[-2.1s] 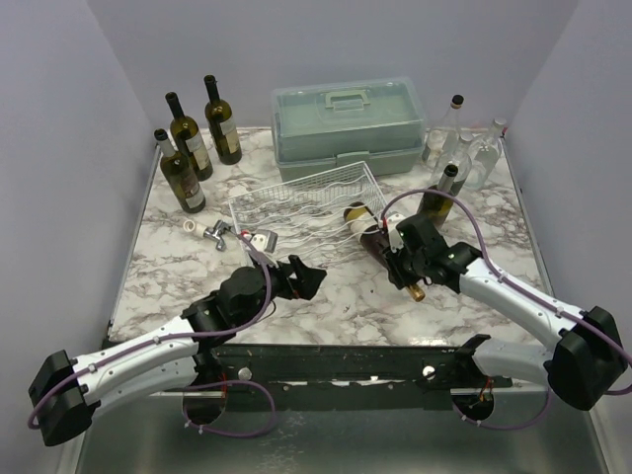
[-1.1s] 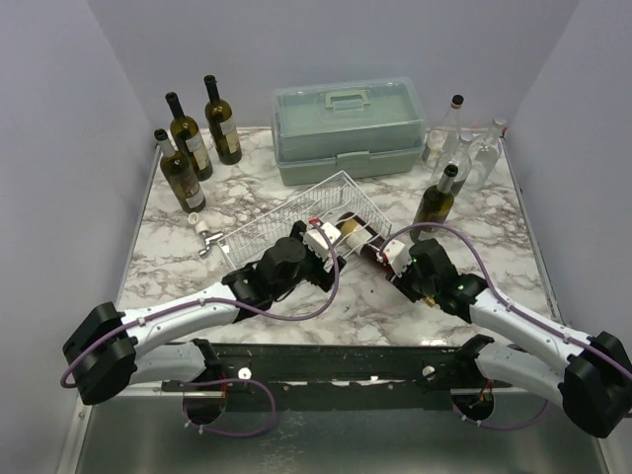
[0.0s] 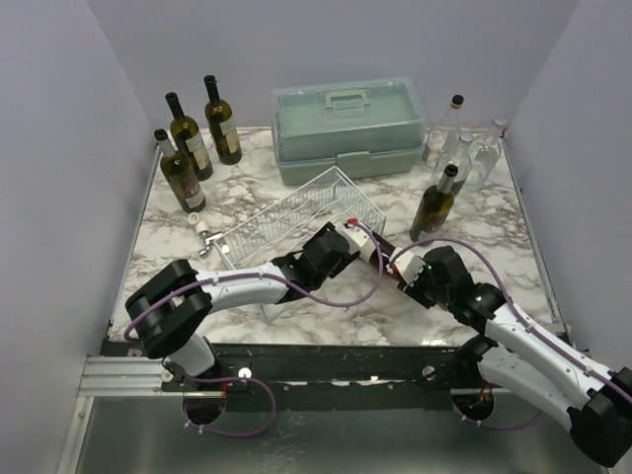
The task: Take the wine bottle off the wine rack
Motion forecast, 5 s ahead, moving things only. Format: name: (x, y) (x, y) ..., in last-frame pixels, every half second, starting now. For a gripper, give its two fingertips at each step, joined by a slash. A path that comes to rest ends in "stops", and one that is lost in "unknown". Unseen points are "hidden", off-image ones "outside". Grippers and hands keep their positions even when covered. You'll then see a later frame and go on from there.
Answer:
red wine bottle with gold cap: (387, 259) (391, 264) (393, 269) (396, 274) (402, 276) (407, 277) (410, 277) stops
robot's left gripper: (322, 238)/(336, 252) (313, 224)/(331, 240) (319, 214)/(344, 235) (323, 213)/(351, 238) (360, 256)/(375, 289) (386, 263)/(399, 299) (398, 262)/(412, 296) (407, 267)/(420, 300) (411, 271)/(421, 297) (409, 270)/(420, 296) (403, 270)/(416, 295)
robot's right gripper: (413, 289)/(421, 276) (427, 296)/(434, 281) (434, 295)/(440, 280) (441, 286)/(446, 270) (451, 278)/(452, 262) (457, 268)/(452, 252) (457, 264)/(450, 250) (453, 265)/(445, 252) (454, 267)/(445, 256) (454, 268)/(436, 240) (446, 271)/(450, 231)

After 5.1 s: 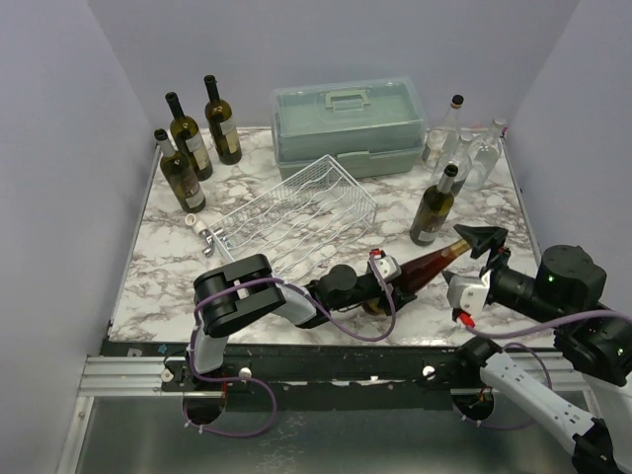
red wine bottle with gold cap: (412, 277) (410, 276) (410, 276) (407, 275) (406, 274) (420, 278) (465, 266) (466, 241) (470, 236) stops
robot's left gripper: (403, 270)/(416, 295) (401, 268)/(415, 292) (400, 268)/(414, 292) (398, 268)/(413, 292) (396, 267)/(411, 291) (392, 275)/(409, 304) (385, 273)/(402, 303) (372, 276)/(389, 307) (350, 277)/(368, 309) (341, 280)/(359, 311) (339, 278)/(357, 309)
robot's right gripper: (442, 269)/(454, 225) (434, 225)/(475, 214) (450, 217)/(486, 232) (436, 225)/(465, 239) (441, 230)/(449, 233) (452, 232)/(462, 235) (485, 226)/(498, 227) (480, 200)/(493, 201) (485, 195)/(497, 197) (495, 193)/(508, 197) (502, 173)/(539, 188)

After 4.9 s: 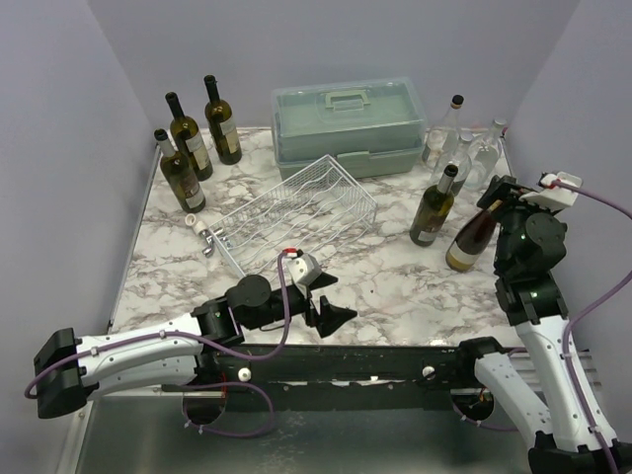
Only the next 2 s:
robot's left gripper: (339, 280)/(357, 312) (325, 244)/(347, 271) (246, 220)/(280, 235) (197, 208)/(241, 217) (196, 216)/(238, 223)
robot's right gripper: (499, 175)/(533, 188) (515, 170)/(567, 181) (474, 182)/(522, 178) (474, 182)/(521, 177) (476, 189)/(523, 184)

